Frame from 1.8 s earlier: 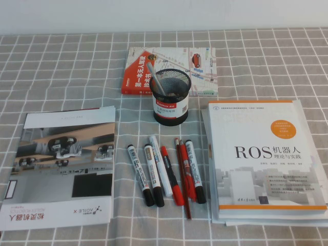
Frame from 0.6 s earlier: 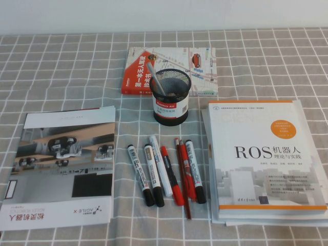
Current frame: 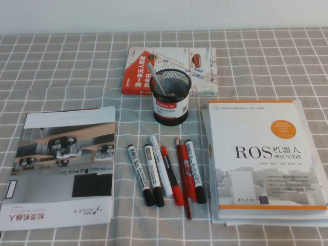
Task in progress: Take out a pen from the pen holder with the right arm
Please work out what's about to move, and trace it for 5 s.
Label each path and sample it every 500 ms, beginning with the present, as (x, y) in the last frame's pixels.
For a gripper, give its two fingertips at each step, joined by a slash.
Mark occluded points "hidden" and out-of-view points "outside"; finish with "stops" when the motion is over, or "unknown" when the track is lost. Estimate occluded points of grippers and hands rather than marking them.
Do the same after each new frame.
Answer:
silver pen: (162, 89) (162, 89) (162, 89) (162, 89) (162, 89) (162, 89) (162, 89) (162, 89) (162, 87) (164, 73) (176, 72)
black robot gripper: outside outside outside (155, 116)/(150, 97) (144, 102)/(141, 83) (137, 93)/(136, 73) (137, 93)/(138, 73) (138, 94)/(141, 79) (137, 91)/(142, 81) (137, 66)/(141, 56) (145, 40)/(146, 32)

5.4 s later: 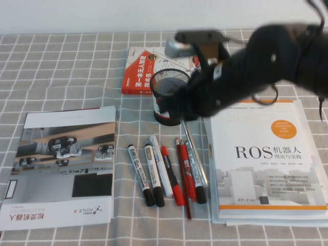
silver pen: (194, 153) (189, 171) (146, 176) (141, 176) (136, 176) (132, 176) stops
black robot gripper: (163, 111)/(162, 103) (163, 130)/(165, 123) (114, 141)/(115, 135) (114, 143)/(118, 133) (114, 144)/(121, 131) (129, 153)/(136, 135) (206, 193)/(202, 166) (275, 220)/(262, 184) (298, 202)/(286, 165) outside outside

